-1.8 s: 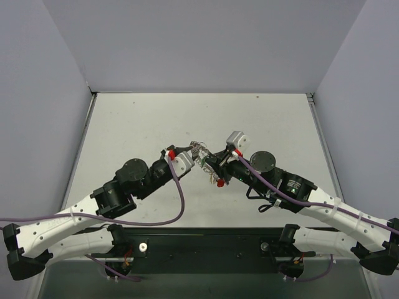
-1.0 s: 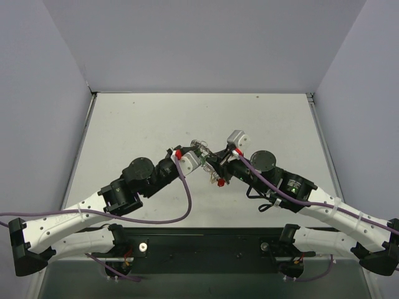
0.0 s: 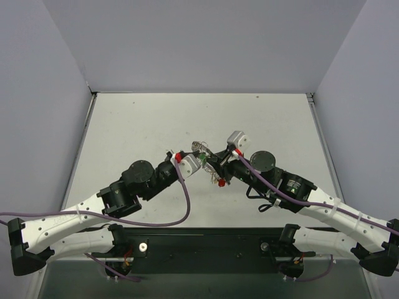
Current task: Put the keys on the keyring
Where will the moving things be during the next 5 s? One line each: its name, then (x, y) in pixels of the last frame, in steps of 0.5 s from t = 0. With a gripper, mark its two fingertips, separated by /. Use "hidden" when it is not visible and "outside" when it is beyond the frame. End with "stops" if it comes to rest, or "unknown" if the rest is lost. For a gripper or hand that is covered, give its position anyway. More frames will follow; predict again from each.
large metal keyring with coloured keys: (208, 162) (207, 162) (206, 164) (207, 169) (210, 170) stops
robot's left gripper: (199, 152)/(199, 152) (200, 156)/(200, 156) (191, 150)/(197, 158) (184, 132)/(193, 146) (196, 152)/(197, 158) (200, 156)/(201, 159) (201, 156)/(202, 159) (201, 156)/(202, 159) (204, 159)/(205, 162) (204, 157)/(205, 158) (205, 154)/(205, 154)
robot's right gripper: (207, 157)/(209, 156) (207, 157)/(208, 156) (206, 160)/(207, 158) (207, 167)/(207, 165) (211, 166)/(212, 165) stops

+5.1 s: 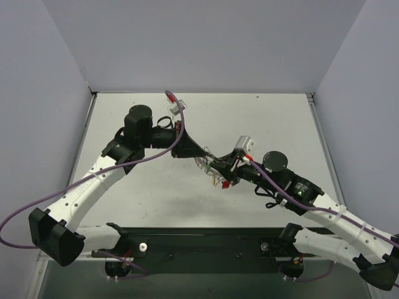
large metal keyring with coloured keys: (211, 168) (209, 167) (207, 168) (204, 172) (202, 177) (202, 178) (203, 179) (204, 179) (204, 181) (207, 178) (208, 180)
robot's left gripper: (205, 153)/(205, 153) (202, 151)/(202, 151) (203, 152)/(203, 152) (200, 161)/(200, 161) (199, 168)/(199, 168) (201, 168)/(201, 168) (201, 168)/(201, 168) (201, 167)/(201, 167) (191, 152)/(196, 167) (198, 162)/(199, 168) (201, 166)/(202, 172)
robot's right gripper: (211, 163)/(212, 161) (207, 171)/(218, 153) (206, 176)/(215, 156) (217, 162)/(221, 146) (209, 170)/(208, 162) (204, 174)/(203, 167) (203, 168)/(202, 164) (202, 168)/(202, 168) (204, 167)/(204, 167) (208, 165)/(208, 165) (208, 166)/(208, 166)

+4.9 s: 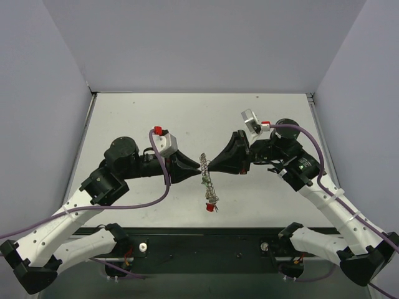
large metal keyring with coloured keys: (208, 181) (208, 179) (211, 176) (217, 168) (212, 173) (199, 186) (203, 186) (204, 185) (211, 183) (210, 178) (206, 179)
robot's left gripper: (200, 165)/(201, 171) (203, 167)/(203, 172) (205, 168)/(205, 168) (210, 169)/(210, 169) (211, 159)/(213, 172) (191, 147)/(196, 165) (202, 153)/(203, 166) (204, 161)/(204, 172) (207, 164)/(206, 171) (208, 167)/(208, 167) (204, 167)/(204, 168)

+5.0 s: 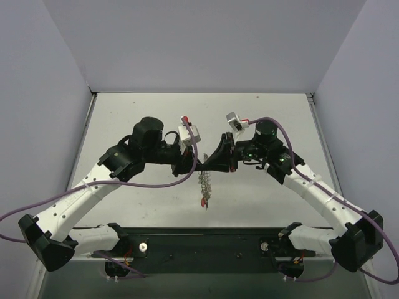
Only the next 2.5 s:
large metal keyring with coloured keys: (205, 179) (187, 175) (183, 179) (191, 180) (195, 184) (195, 184)
robot's left gripper: (202, 166)/(203, 169) (167, 143)/(180, 154) (159, 139)/(174, 150) (162, 140)/(177, 150) (165, 140)/(181, 150) (171, 148)/(186, 150)
robot's right gripper: (202, 167)/(202, 167) (186, 159)/(186, 159) (189, 161)/(189, 161) (206, 170)/(207, 170) (210, 175)/(221, 166) (225, 153)/(242, 144)

